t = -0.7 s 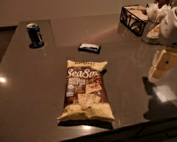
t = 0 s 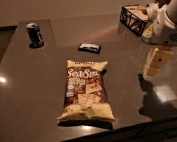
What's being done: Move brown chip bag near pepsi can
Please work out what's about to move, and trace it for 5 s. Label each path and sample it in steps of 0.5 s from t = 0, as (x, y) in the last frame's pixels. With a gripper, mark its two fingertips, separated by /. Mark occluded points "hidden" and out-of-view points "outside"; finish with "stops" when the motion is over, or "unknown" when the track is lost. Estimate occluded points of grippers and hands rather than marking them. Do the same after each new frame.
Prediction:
brown chip bag: (86, 92) (86, 92) (86, 92) (86, 92) (86, 92) (86, 92) (86, 92) (86, 92) (86, 95) (83, 95) (67, 84)
robot gripper: (147, 79)/(142, 35) (138, 79)/(131, 38) (131, 81)/(122, 42) (126, 83)/(114, 45) (115, 85)/(101, 48) (104, 87)/(89, 52) (97, 90)/(82, 55) (91, 91)/(78, 60) (86, 86)/(79, 68) (80, 77)/(78, 70) (68, 63)/(67, 59)

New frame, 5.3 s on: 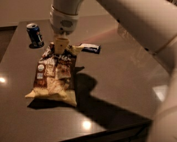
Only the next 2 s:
brown chip bag: (55, 75) (47, 64) (43, 59) (41, 57) (39, 54)
robot gripper: (58, 55)/(58, 50) (48, 46)/(47, 42) (43, 42)/(43, 38) (42, 40)/(41, 37) (40, 39)/(40, 35)

